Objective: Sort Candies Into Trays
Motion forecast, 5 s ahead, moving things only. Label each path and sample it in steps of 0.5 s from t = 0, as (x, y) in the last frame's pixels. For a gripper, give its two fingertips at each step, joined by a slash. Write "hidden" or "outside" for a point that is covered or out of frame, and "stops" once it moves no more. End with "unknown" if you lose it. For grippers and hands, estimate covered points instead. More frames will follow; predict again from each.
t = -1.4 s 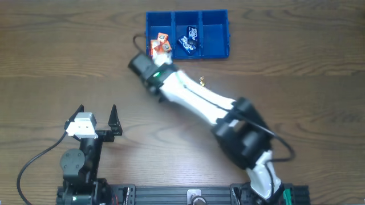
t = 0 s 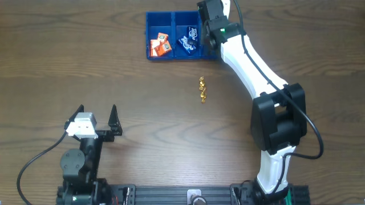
gold wrapped candy: (203, 96) hidden hidden hidden hidden hidden hidden hidden hidden hidden (222, 47)
right gripper: (214, 46)/(219, 46) (205, 64)/(218, 64) (197, 83)/(216, 83) (191, 95)/(215, 95) (196, 96)/(210, 96) (200, 96)/(206, 96) (205, 80)/(211, 80) (214, 55)/(219, 55) (214, 44)/(223, 44) (204, 45)/(229, 45) (188, 68)/(214, 68)

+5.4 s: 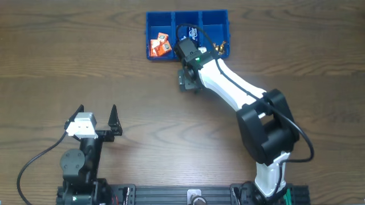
right gripper: (186, 83)/(212, 83) (193, 84)/(214, 84) (192, 83)/(213, 83) (194, 83)/(210, 83) (198, 83)/(206, 83) (199, 83)/(204, 83) (200, 80)/(205, 80) (206, 64)/(211, 64) (215, 44)/(220, 44) (204, 43)/(233, 43) (252, 24)/(285, 22)

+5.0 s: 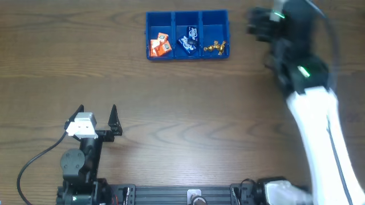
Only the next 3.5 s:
right gripper: (252, 24)/(285, 22) (276, 74)/(309, 76) (267, 90)/(301, 93) (259, 101)/(293, 104) (257, 101)/(290, 104) stops

